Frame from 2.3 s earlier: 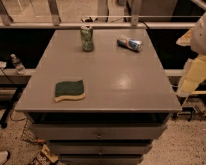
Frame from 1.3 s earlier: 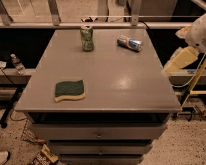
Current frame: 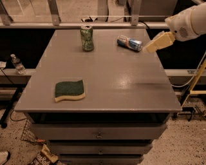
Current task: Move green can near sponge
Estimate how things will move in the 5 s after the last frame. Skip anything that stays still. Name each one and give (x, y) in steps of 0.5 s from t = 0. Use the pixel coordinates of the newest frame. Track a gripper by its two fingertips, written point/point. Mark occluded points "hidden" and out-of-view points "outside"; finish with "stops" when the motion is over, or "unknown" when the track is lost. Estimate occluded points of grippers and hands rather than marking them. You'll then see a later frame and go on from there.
robot gripper with yellow fingers: (144, 51)/(165, 20) (127, 39)/(150, 10) (115, 35)/(136, 7) (102, 43)/(122, 18) (93, 45)/(112, 24) (86, 46)/(104, 26) (80, 43)/(97, 26) (79, 40)/(92, 26) (77, 36)/(87, 26) (76, 34)/(84, 25) (75, 34)/(82, 25)

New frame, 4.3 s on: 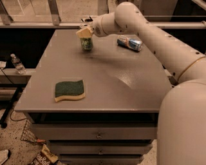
green soda can: (86, 37) (85, 38) (84, 38) (80, 43) (79, 44) (77, 50) (77, 56) (77, 61) (77, 63) (78, 66) (77, 67)
robot gripper with yellow fingers: (77, 34)/(84, 25) (75, 34)/(82, 25) (74, 34)/(80, 25) (70, 39)/(78, 29) (69, 40)/(77, 30) (66, 47)/(74, 36) (65, 54)/(74, 42) (66, 59)/(74, 47) (66, 62)/(74, 49) (66, 64)/(75, 52) (66, 65)/(74, 53)

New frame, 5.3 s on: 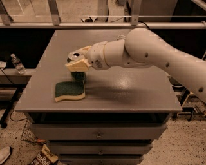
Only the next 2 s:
robot gripper with yellow fingers: (65, 65)/(74, 53) (64, 67)/(74, 51) (67, 70)/(81, 49) (72, 74)/(91, 45) (78, 78)/(100, 42)

